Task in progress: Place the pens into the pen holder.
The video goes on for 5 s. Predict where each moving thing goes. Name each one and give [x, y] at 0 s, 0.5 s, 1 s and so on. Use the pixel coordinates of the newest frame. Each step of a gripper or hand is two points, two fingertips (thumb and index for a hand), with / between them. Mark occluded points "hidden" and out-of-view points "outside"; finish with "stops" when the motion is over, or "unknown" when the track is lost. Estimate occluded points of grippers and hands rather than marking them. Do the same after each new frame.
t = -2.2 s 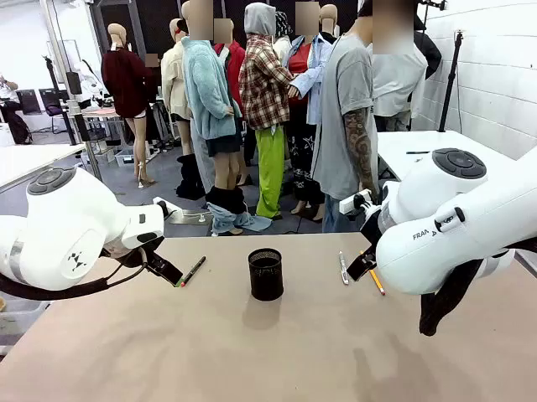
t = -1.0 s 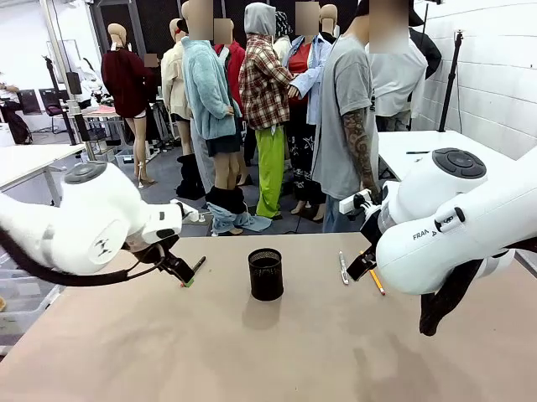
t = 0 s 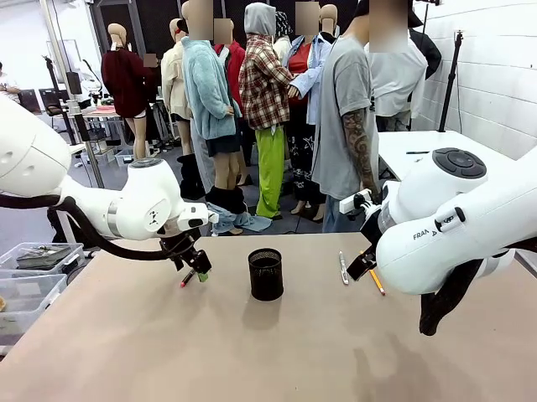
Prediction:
black pen with red tip: [194, 271] [194, 271] [194, 271] [194, 272] [194, 264] [211, 228] [229, 210] [245, 217] [262, 222] [269, 235] [271, 247]
hand on the left: [380, 202]/[376, 212] [381, 199]/[378, 209] [399, 173]/[396, 184] [440, 157]/[444, 163] [437, 157]/[441, 165] [420, 139]/[422, 145] [406, 123]/[407, 128] [410, 131]/[410, 138] [422, 150]/[422, 158] [425, 146]/[426, 153] [416, 128]/[418, 134]
robot's left gripper: [204, 280]/[182, 268] [205, 279]/[183, 269] [201, 275]/[189, 269] [196, 273]/[193, 272] [195, 269]/[193, 268] [217, 225]/[215, 225] [225, 215]/[224, 214] [247, 211]/[247, 209] [265, 228]/[265, 226] [272, 235]/[271, 233] [274, 245]/[273, 243]

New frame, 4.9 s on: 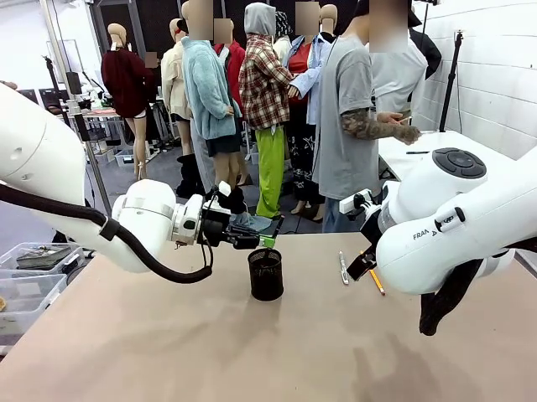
black pen with red tip: [272, 242] [268, 268] stops
orange pencil: [394, 122] [394, 123] [394, 122] hidden [391, 122] [389, 124] [387, 126] [354, 133] [320, 139] [309, 144] [283, 147]
white and dark blue pen: [421, 133] [411, 116] [400, 121] hidden hidden hidden [389, 126] [355, 133] [320, 139] hidden hidden
black pen with blue tip: [418, 152] [418, 152] [418, 152] [418, 152] [404, 139] hidden hidden hidden hidden hidden hidden
hand on the left: [419, 131]/[420, 137] [407, 116]/[409, 121] [403, 119]/[407, 124] [417, 146]/[417, 152] [411, 132]/[409, 142] [393, 125]/[393, 134] [376, 125]/[375, 134] [347, 129]/[348, 139] [319, 132]/[321, 145] [307, 137]/[309, 152] [281, 141]/[285, 156]
hand on the right: [402, 116]/[400, 123] [400, 118]/[399, 128] [399, 116]/[403, 122] outside [399, 117]/[399, 124] [397, 120]/[393, 127] [394, 124]/[383, 131] [357, 126]/[348, 134] [320, 129]/[312, 138] [303, 133]/[297, 142] [279, 137]/[272, 147]
robot's left gripper: [275, 244]/[274, 242] [268, 246]/[266, 240] [209, 242]/[203, 231] [140, 250]/[128, 238] [121, 253]/[108, 243] stops
robot's right gripper: [380, 258]/[353, 277] [380, 258]/[353, 277] [380, 258]/[353, 277] [380, 258]/[353, 277] [380, 258]/[353, 277] [382, 258]/[355, 277] [397, 249]/[370, 268] [375, 262]/[350, 279] [385, 268]/[357, 280] [382, 271]/[358, 280] [374, 276]/[366, 278]

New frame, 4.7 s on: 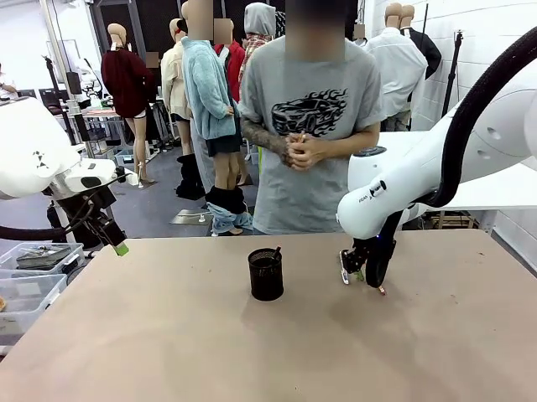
orange pencil: [373, 273] [371, 275] [371, 268] [362, 251] [343, 237] [369, 224] [428, 208] [410, 193] [374, 178] [340, 173] [311, 183]
orange pencil: [299, 146] [273, 148] [268, 148] [266, 149] [252, 168] [247, 204] [255, 243] [261, 253] [266, 256] stops
white and dark blue pen: hidden hidden hidden [262, 154] [254, 176] [254, 215] [262, 254] [265, 266] [267, 270] stops
black pen with blue tip: hidden hidden hidden hidden [245, 189] [251, 216] [260, 259] [263, 271] [265, 274] stops
hand on the left: [298, 138]/[300, 154] [270, 142]/[274, 157] [265, 142]/[270, 157] [263, 145]/[268, 159] [257, 171]/[262, 190] [255, 207]/[257, 228] [259, 239]/[257, 258] [249, 245]/[246, 261] [236, 245]/[233, 258] [228, 244]/[225, 255] [228, 244]/[225, 255]
hand on the right: [293, 136]/[286, 145] [269, 137]/[263, 149] [265, 140]/[257, 150] [262, 142]/[254, 151] [273, 149]/[271, 162] [282, 154]/[281, 171] [283, 158]/[277, 174] [298, 182]/[295, 198] [316, 212]/[319, 226] [327, 230]/[333, 243] [326, 229]/[331, 242]
robot's right gripper: [378, 273]/[360, 279] [373, 277]/[370, 278] [372, 276]/[370, 277] [370, 253]/[367, 253] [344, 241]/[342, 242] [360, 231]/[359, 231] [435, 213]/[434, 213] [430, 204]/[429, 204] [383, 179]/[383, 179] [334, 179]/[334, 179] [310, 191]/[310, 191]

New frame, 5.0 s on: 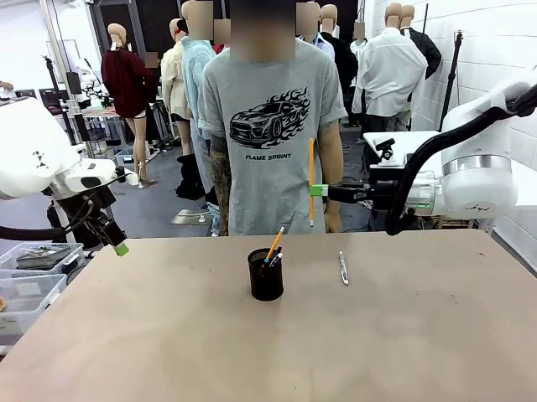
orange pencil: [311, 183] [289, 186] [268, 189] [247, 214] [248, 224] [250, 231] [249, 238] [250, 250] [252, 261] stops
hand on the right: [326, 229]/[331, 242] [331, 230]/[336, 242] [336, 231]/[341, 243] stops
robot's right gripper: [310, 191]/[310, 191] [301, 191]/[301, 191] [266, 199]/[266, 200] [246, 221]/[247, 222] [249, 231]/[249, 232] [250, 235]/[251, 235] [249, 241]/[250, 242] [249, 242]/[250, 245] [254, 228]/[256, 231] [281, 194]/[282, 198] [313, 187]/[311, 189]

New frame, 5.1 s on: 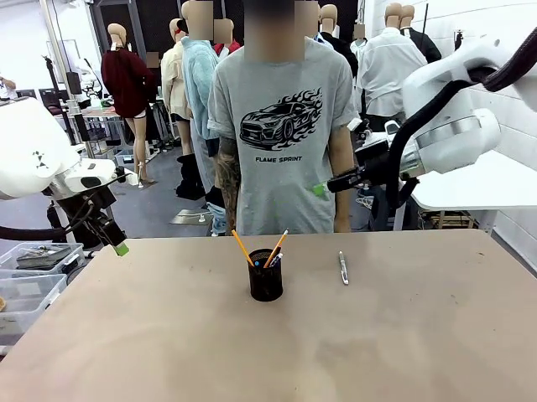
white and grey pen: [343, 268] [343, 268] [343, 268] [343, 268] [343, 268] [343, 268] [343, 268] [343, 268] [342, 257] [324, 233] [301, 208]
robot's right gripper: [317, 191]/[315, 193] [334, 226]/[328, 227] [350, 242]/[343, 244] [347, 262]/[339, 264] [349, 265]/[340, 268] [357, 263]/[340, 266] [353, 271]/[336, 274] [345, 273]/[339, 274] [346, 266]/[342, 267] [333, 239]/[330, 239] [313, 202]/[310, 202]

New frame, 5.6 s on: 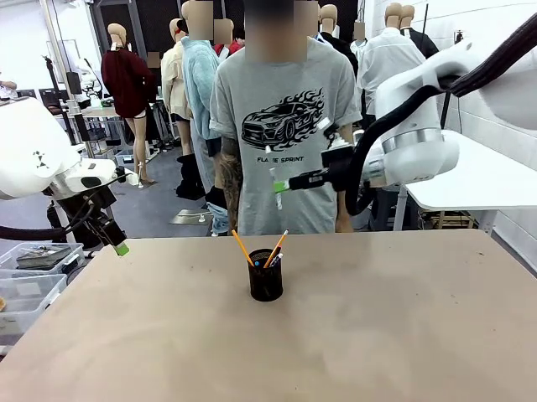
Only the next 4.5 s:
white and grey pen: [274, 178] [248, 201] [246, 226] [249, 236] [250, 239] [251, 242] [252, 255] [253, 275] stops
robot's right gripper: [276, 188]/[275, 188] [247, 214]/[246, 215] [250, 234]/[249, 235] [253, 243]/[252, 245] [255, 246]/[254, 248] [256, 248]/[255, 250] [255, 247]/[252, 252] stops

